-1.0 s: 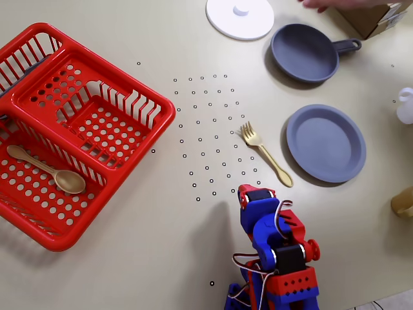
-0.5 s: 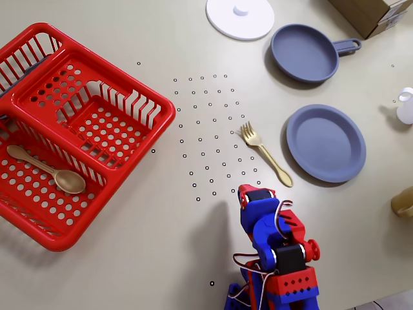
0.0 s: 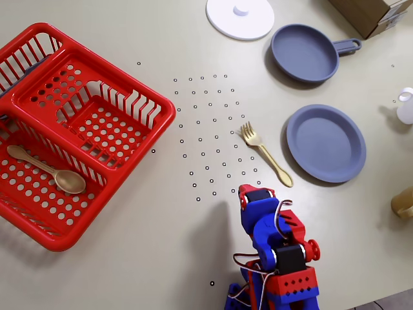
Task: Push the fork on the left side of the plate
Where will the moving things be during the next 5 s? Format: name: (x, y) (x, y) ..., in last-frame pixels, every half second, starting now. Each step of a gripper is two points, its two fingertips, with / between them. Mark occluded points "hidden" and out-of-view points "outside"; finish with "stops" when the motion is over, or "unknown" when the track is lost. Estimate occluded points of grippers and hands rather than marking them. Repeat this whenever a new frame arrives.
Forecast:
red and blue gripper: (243, 190)/(248, 188) (237, 190)/(242, 187) (231, 190)/(236, 186) (231, 172)/(236, 168) (233, 156)/(238, 152) (237, 148)/(243, 145) (244, 145)/(249, 142) (250, 143)/(255, 141) (256, 142)/(261, 140) (263, 140)/(268, 138) (257, 137)/(262, 135)

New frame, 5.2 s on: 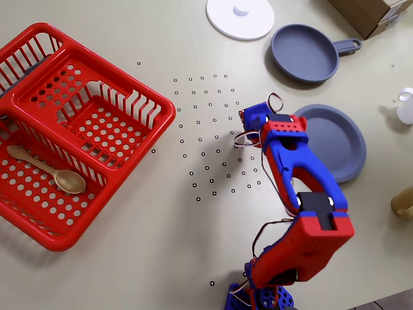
red and blue gripper: (254, 136)/(259, 134) (253, 134)/(258, 131) (259, 131)/(264, 129) (262, 130)/(268, 129) (264, 130)/(269, 129) (261, 136)/(266, 134) (254, 153)/(260, 152) (248, 182)/(253, 181) (245, 185)/(250, 183) (245, 189)/(250, 187) (245, 189)/(250, 187)

